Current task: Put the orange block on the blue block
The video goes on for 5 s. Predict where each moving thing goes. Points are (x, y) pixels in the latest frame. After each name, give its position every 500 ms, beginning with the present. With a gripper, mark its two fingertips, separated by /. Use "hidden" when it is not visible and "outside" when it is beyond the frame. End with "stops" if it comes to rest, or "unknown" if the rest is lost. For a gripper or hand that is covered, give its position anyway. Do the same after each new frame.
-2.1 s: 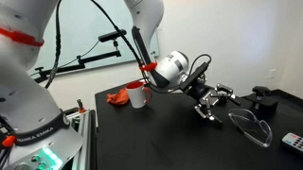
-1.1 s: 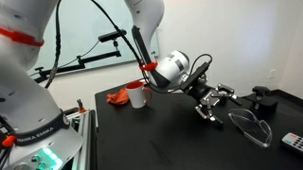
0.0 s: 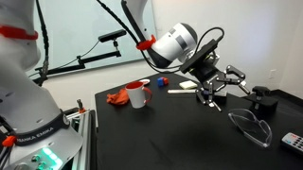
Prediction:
gripper: (249, 94)/(223, 111) (238, 82)/(209, 93) (223, 84)/(198, 92) (219, 91)/(194, 97) (204, 93)/(185, 91) (204, 91)/(187, 86) (204, 94)/(187, 89) (196, 94)/(182, 88) (194, 90)/(182, 84) (191, 87)/(179, 82) (182, 81)/(170, 78)

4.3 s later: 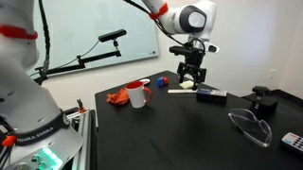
gripper: (194, 90)/(181, 84) (186, 82)/(173, 79) (180, 80)/(168, 77) (184, 84)/(172, 81) (186, 83)/(173, 81) (180, 78)/(168, 76) (174, 74)/(162, 73) (170, 76)/(158, 74) (168, 78)/(156, 77) (169, 79)/(157, 78) (169, 80)/(157, 80)

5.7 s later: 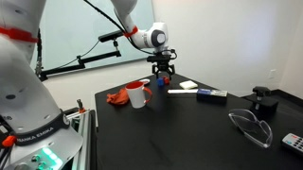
orange block: (165, 81) (165, 81) (166, 80) (166, 79) (164, 78) (162, 77) (161, 77) stops
gripper: (170, 80)/(158, 80) (169, 81)/(161, 81) (169, 82)/(165, 82) (169, 81)/(166, 81) (168, 77)/(164, 78) (166, 78)/(163, 78) (166, 79)/(162, 79) (164, 79)/(160, 79) (164, 79)/(160, 79) (163, 79)/(160, 80) (165, 79)/(157, 79)

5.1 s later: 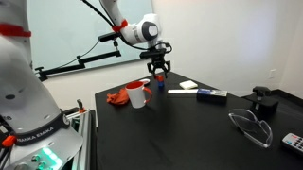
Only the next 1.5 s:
gripper: (166, 78)/(156, 79) (167, 77)/(154, 78) (182, 73)/(167, 71) (194, 77)/(179, 71)

